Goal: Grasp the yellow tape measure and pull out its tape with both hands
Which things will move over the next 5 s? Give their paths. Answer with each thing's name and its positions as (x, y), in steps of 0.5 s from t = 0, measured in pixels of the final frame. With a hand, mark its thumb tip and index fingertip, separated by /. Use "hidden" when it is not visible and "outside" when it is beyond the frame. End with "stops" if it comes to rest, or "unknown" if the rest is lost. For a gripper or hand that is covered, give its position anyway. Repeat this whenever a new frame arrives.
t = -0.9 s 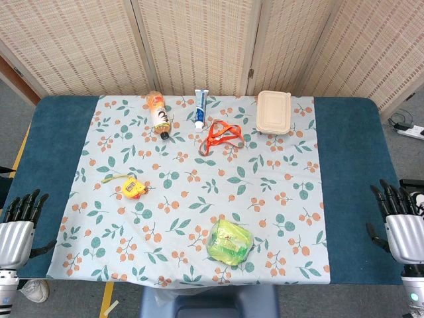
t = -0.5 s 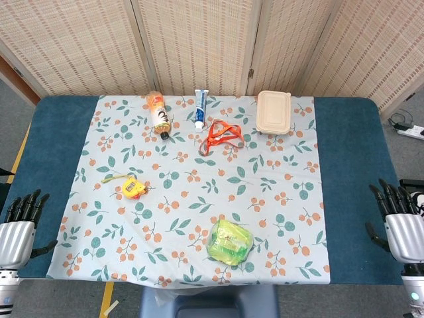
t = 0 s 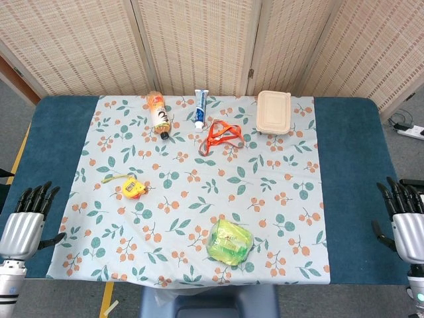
yellow tape measure: (133, 188) (133, 188) (133, 188) (133, 188) (133, 189) (132, 192) (134, 192) (150, 193) (173, 195) (194, 198) (204, 200)
left robot hand: (66, 233)/(60, 187) (100, 213)/(109, 172) (123, 203)/(140, 172) (129, 200)/(146, 176) (122, 201)/(137, 178) (124, 204)/(137, 181) (128, 203)/(138, 183) (146, 205)/(155, 183) (169, 208)/(178, 184) (190, 210)/(200, 186) (200, 211)/(209, 188)
right robot hand: (373, 221)/(378, 183) (374, 219)/(378, 180) (376, 221)/(382, 183) (377, 222)/(382, 184) (376, 222)/(381, 184) (378, 223)/(383, 185) (378, 223)/(383, 185) (335, 217)/(332, 185) (284, 212)/(275, 188) (247, 209)/(239, 193) (233, 206)/(227, 194)

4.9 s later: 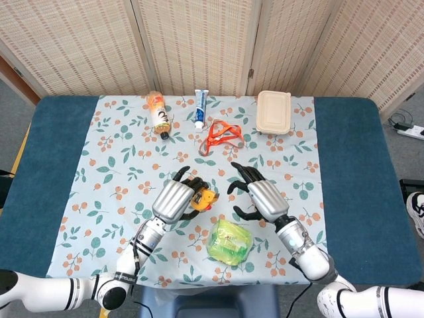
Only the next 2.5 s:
yellow tape measure: (203, 199) (208, 201) (209, 202) (207, 201) (204, 201) (192, 196)
left robot hand: (199, 211)/(208, 187) (203, 213)/(213, 189) (204, 213)/(214, 190) (202, 211)/(211, 189) (199, 211)/(209, 188) (187, 206)/(196, 184)
right robot hand: (235, 207)/(228, 193) (229, 205)/(223, 194) (227, 207)/(222, 196) (226, 205)/(227, 203) (225, 205)/(226, 202) (229, 205)/(230, 202)

